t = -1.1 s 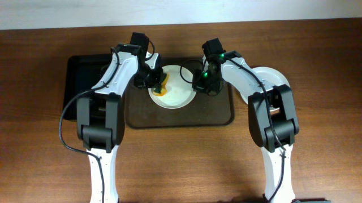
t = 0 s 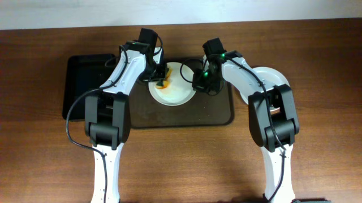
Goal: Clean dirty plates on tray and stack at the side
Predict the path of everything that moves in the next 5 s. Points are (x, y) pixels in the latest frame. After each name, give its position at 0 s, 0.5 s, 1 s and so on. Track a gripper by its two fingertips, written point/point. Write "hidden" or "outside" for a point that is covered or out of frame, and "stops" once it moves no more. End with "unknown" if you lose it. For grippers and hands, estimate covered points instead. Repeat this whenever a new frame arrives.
yellow and green sponge: (163, 78) (157, 66) (152, 65) (150, 65) (150, 65) (139, 69) (121, 76) (81, 76) (90, 89) stops
white plate: (173, 84) (172, 87) (202, 76) (221, 68) (248, 74) (263, 82) (264, 86) stops
robot's left gripper: (161, 81)/(161, 81) (159, 69)/(159, 69) (153, 66)/(153, 66) (151, 66)/(151, 66) (151, 65)/(151, 65) (151, 65)/(151, 65) (134, 74)/(134, 74) (85, 80)/(85, 80) (68, 78)/(96, 72) (48, 69)/(82, 62) (48, 69)/(82, 62)
robot's right gripper: (195, 89)/(195, 89) (195, 90)/(195, 90) (233, 79)/(234, 79) (231, 75)/(231, 75) (290, 75)/(290, 75) (283, 97)/(283, 97) (264, 78)/(287, 88) (222, 76)/(247, 79) (232, 68)/(260, 71) (267, 58)/(305, 61) (267, 50)/(307, 46)

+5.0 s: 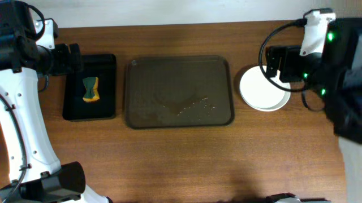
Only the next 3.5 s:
robot's left gripper: (48, 69)/(82, 62) (48, 69)/(82, 62) (48, 69)/(82, 62) (48, 69)/(82, 62) (55, 117)/(92, 110) (82, 131)/(114, 128) stops
robot's right gripper: (267, 50)/(307, 46) (258, 117)/(291, 113) (252, 124)/(282, 120) stops

